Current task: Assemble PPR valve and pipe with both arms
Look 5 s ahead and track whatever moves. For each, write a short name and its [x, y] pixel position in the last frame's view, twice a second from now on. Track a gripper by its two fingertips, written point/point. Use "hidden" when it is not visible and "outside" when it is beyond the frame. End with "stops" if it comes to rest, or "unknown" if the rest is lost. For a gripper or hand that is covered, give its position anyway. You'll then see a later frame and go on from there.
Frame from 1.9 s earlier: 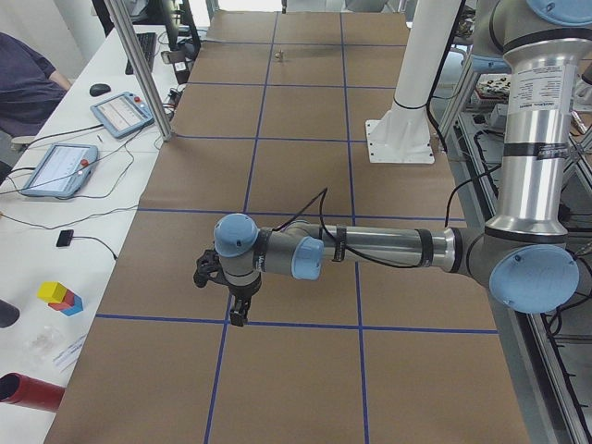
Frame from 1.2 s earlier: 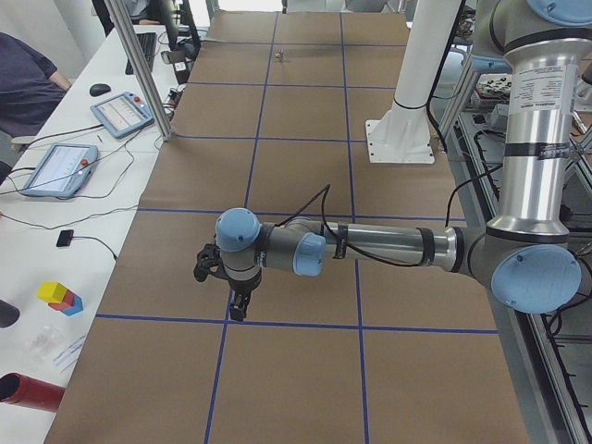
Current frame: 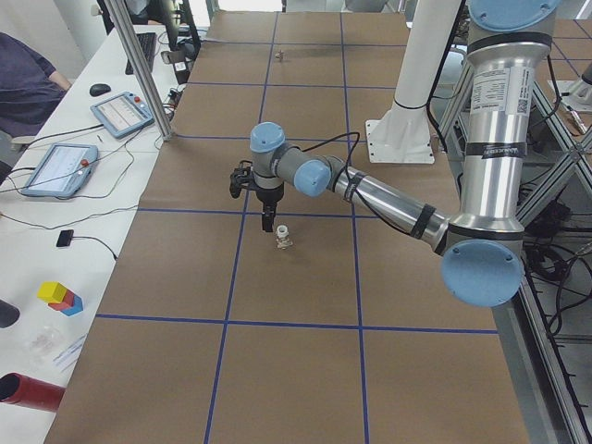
white PPR valve: [283, 237] [283, 237] [283, 237] [283, 237] [283, 237] [283, 237] [282, 234] [273, 196] [269, 164] [269, 137] [269, 121]
robot's left gripper: [268, 231]/[273, 208] [284, 229]/[286, 209] [281, 239]/[284, 218] [280, 240]/[283, 221] [283, 241]/[286, 223] [284, 241]/[286, 227] [284, 237]/[286, 227] [277, 200]/[279, 192] [265, 153]/[265, 146] [273, 119]/[273, 113] [271, 123]/[270, 116]

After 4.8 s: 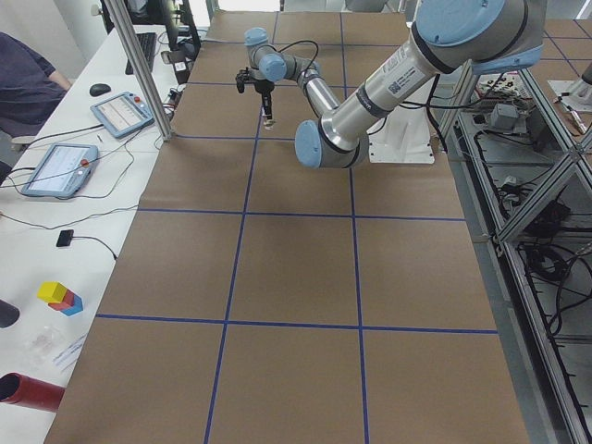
white PPR valve: [268, 119] [271, 123] [274, 127] [276, 129] [277, 130] [277, 130] [277, 130] [277, 130] [277, 130] hidden hidden
robot's left gripper: [270, 120]/[270, 114] [274, 126]/[274, 119] [276, 128]/[276, 122] [277, 130]/[277, 124] [278, 131]/[278, 125] [278, 133]/[278, 125] [277, 131]/[277, 118] [268, 136]/[269, 119] [255, 164]/[259, 146] stops
robot's right gripper: [283, 13]/[283, 6] [283, 13]/[283, 6] [282, 14]/[283, 8] [281, 14]/[282, 8] [281, 14]/[282, 8] [281, 14]/[282, 8] [280, 14]/[281, 8] [281, 15]/[282, 9] [284, 29]/[284, 22] [284, 45]/[284, 37] [283, 55]/[283, 46]

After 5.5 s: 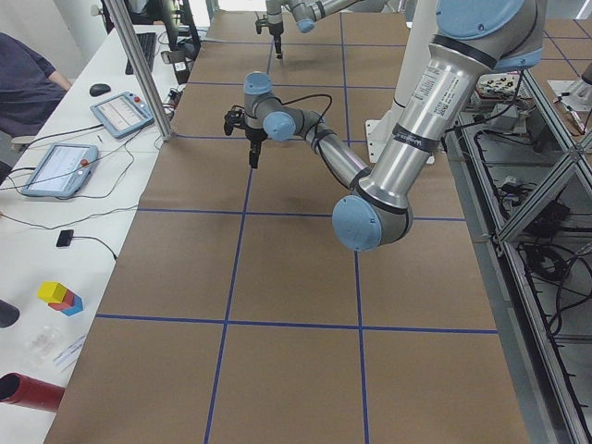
small metal pipe fitting: [279, 55] [279, 55] [279, 55] [275, 53] [267, 48] [259, 43] [254, 41] hidden hidden hidden hidden
robot's left gripper: [254, 168]/[258, 150] [255, 167]/[258, 148] [255, 166]/[259, 148] [255, 166]/[259, 147] [254, 165]/[258, 147] [254, 166]/[258, 147] [254, 170]/[258, 152] [253, 179]/[258, 161] stops
robot's right gripper: [281, 60]/[281, 51] [283, 60]/[282, 53] [283, 60]/[283, 55] [283, 60]/[283, 56] [282, 59]/[282, 56] [267, 48]/[268, 45] [251, 45]/[252, 42] [248, 77]/[251, 74] [262, 110]/[264, 105] [269, 119]/[271, 115] [270, 118]/[272, 114]

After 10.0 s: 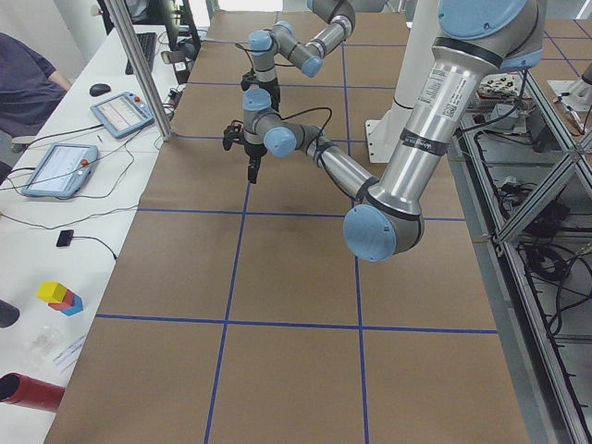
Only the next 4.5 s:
robot's left gripper: [253, 183]/[258, 165] [253, 183]/[258, 165] [251, 184]/[257, 166] [234, 218]/[247, 199] [234, 271]/[246, 245] [245, 289]/[256, 262] [258, 315]/[264, 285] [267, 317]/[271, 285] stops
robot's right gripper: [275, 122]/[278, 116] [273, 124]/[279, 111] [269, 100]/[274, 87] [270, 47]/[269, 35] [279, 12]/[276, 3] [289, 14]/[285, 7] [290, 14]/[289, 7] [289, 10]/[289, 3] stops

